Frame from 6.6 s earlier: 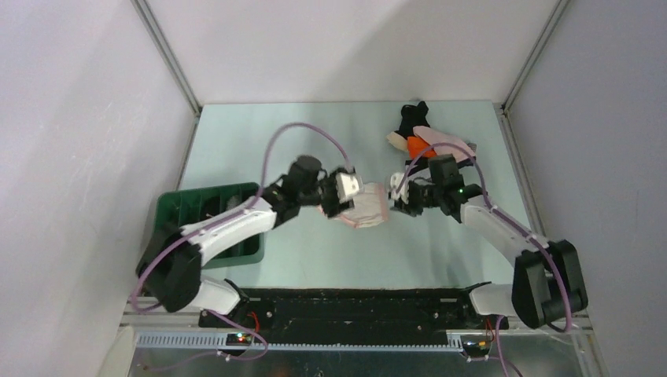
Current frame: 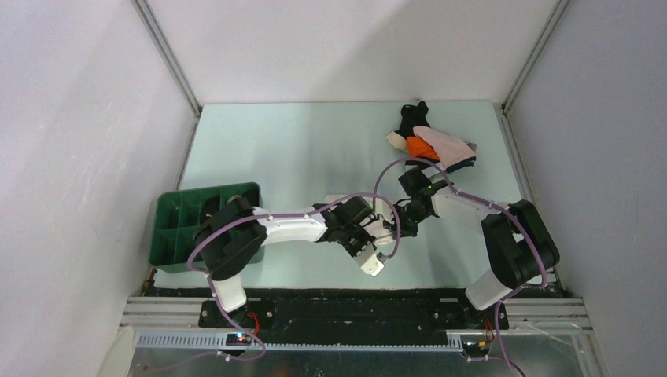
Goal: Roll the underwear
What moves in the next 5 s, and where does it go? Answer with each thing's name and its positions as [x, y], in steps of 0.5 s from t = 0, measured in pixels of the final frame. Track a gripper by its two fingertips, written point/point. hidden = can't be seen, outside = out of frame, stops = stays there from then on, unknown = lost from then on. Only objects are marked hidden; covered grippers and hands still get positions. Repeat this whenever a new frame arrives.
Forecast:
robot's left gripper: [366, 244]/[366, 244] [364, 237]/[364, 237] [363, 243]/[361, 246] [369, 243]/[367, 249] [368, 247]/[366, 254] [368, 247]/[368, 247] [363, 235]/[363, 235] [366, 224]/[366, 224] [372, 208]/[372, 208] [372, 204]/[372, 204] [372, 197]/[372, 197]
robot's right gripper: [393, 237]/[393, 237] [390, 237]/[390, 237] [392, 242]/[392, 242] [392, 241]/[392, 241] [392, 241]/[392, 241] [392, 241]/[392, 241] [393, 240]/[393, 240] [397, 223]/[397, 223] [399, 216]/[399, 216] [399, 212]/[399, 212] [398, 205]/[398, 205]

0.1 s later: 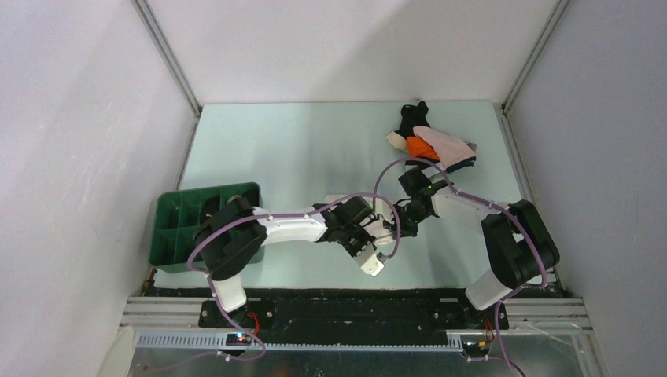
robot's left gripper: [366, 244]/[366, 244] [364, 237]/[364, 237] [363, 243]/[361, 246] [369, 243]/[367, 249] [368, 247]/[366, 254] [368, 247]/[368, 247] [363, 235]/[363, 235] [366, 224]/[366, 224] [372, 208]/[372, 208] [372, 204]/[372, 204] [372, 197]/[372, 197]
robot's right gripper: [393, 237]/[393, 237] [390, 237]/[390, 237] [392, 242]/[392, 242] [392, 241]/[392, 241] [392, 241]/[392, 241] [392, 241]/[392, 241] [393, 240]/[393, 240] [397, 223]/[397, 223] [399, 216]/[399, 216] [399, 212]/[399, 212] [398, 205]/[398, 205]

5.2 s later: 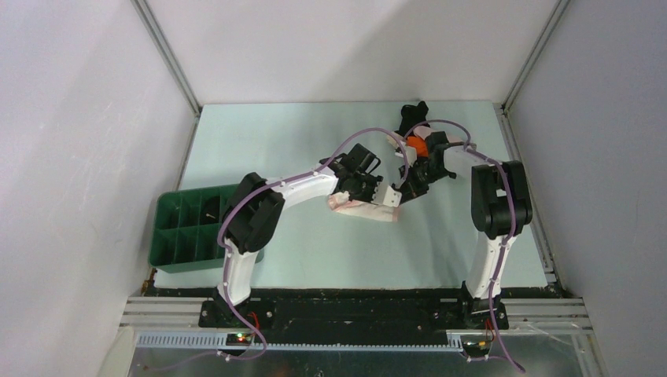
pale pink underwear: [364, 205] [363, 201] [362, 199] [362, 199] [363, 200] [363, 206] [365, 214] stops
robot's left gripper: [371, 195]/[371, 195] [368, 192]/[368, 192] [351, 152]/[358, 175] [325, 175]/[342, 182] [330, 195]/[342, 199] [327, 198]/[341, 201] [327, 189]/[340, 201] [351, 224]/[344, 242] [366, 244]/[357, 255] [364, 245]/[355, 255] [366, 243]/[360, 250]
robot's right gripper: [397, 203]/[397, 203] [394, 198]/[394, 198] [395, 176]/[410, 167] [380, 183]/[388, 173] [385, 195]/[389, 190] [385, 216]/[388, 216] [374, 237]/[387, 237] [393, 210]/[393, 210] [373, 224]/[373, 224] [370, 235]/[370, 235] [371, 239]/[371, 239]

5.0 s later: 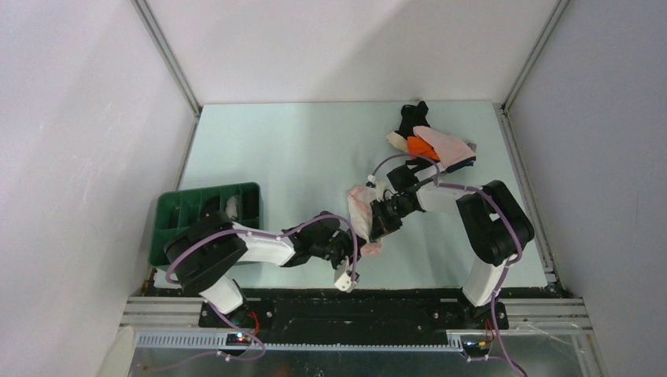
robot's left gripper: [366, 243]/[360, 251] [362, 249]/[362, 249] [368, 244]/[368, 244] [371, 239]/[371, 239] [370, 237]/[370, 237] [368, 236]/[368, 236] [366, 242]/[366, 242] [364, 248]/[364, 248] [357, 244]/[357, 244] [354, 246]/[355, 246] [348, 234]/[355, 244]
robot's right gripper: [371, 239]/[371, 239] [371, 238]/[371, 238] [373, 247]/[381, 218] [374, 254]/[377, 234] [373, 247]/[375, 236] [373, 239]/[373, 239] [372, 241]/[372, 241] [372, 245]/[372, 245] [366, 244]/[366, 244] stops

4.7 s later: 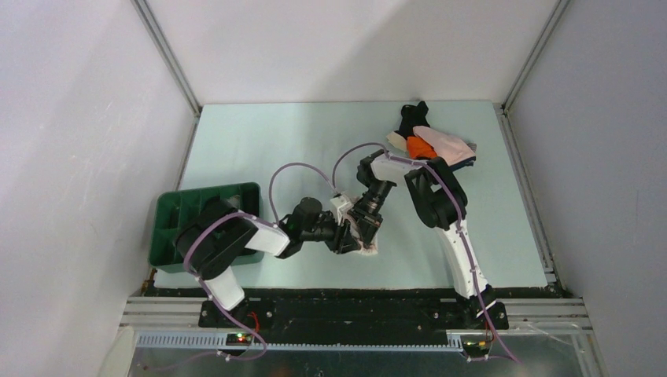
pale pink underwear: [359, 227] [359, 224] [359, 222] [359, 219] [362, 214] [363, 211] [367, 214] [371, 220] [372, 224] stops
robot's left gripper: [355, 239]/[360, 245] [349, 236]/[353, 250] [360, 240]/[356, 254] [358, 232]/[355, 239] [356, 231]/[356, 231] [353, 229]/[353, 229] [359, 238]/[359, 238] [364, 249]/[364, 249] [366, 253]/[366, 253] stops
robot's right gripper: [365, 247]/[365, 247] [366, 244]/[366, 244] [365, 236]/[365, 236] [365, 235]/[365, 235] [364, 232]/[365, 232] [388, 225]/[397, 198] [395, 245]/[396, 223] [379, 267]/[377, 248] [376, 256]/[376, 243] [377, 252]/[377, 238] [374, 256]/[372, 241]

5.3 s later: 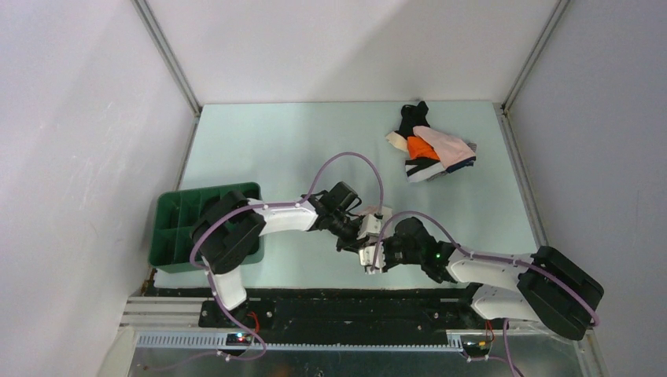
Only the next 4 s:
pale pink underwear: [373, 227] [376, 223] [378, 222] [381, 220] stops
robot's left gripper: [365, 254]/[365, 254] [368, 248]/[368, 248] [370, 244]/[370, 244] [373, 238]/[373, 238] [379, 232]/[379, 232] [362, 214]/[367, 219] [374, 227]/[371, 242] [380, 231]/[376, 242] [382, 235]/[376, 246]
robot's right gripper: [371, 251]/[370, 246] [377, 249]/[377, 248] [380, 247]/[381, 246] [383, 241]/[383, 240] [388, 238]/[389, 237] stops

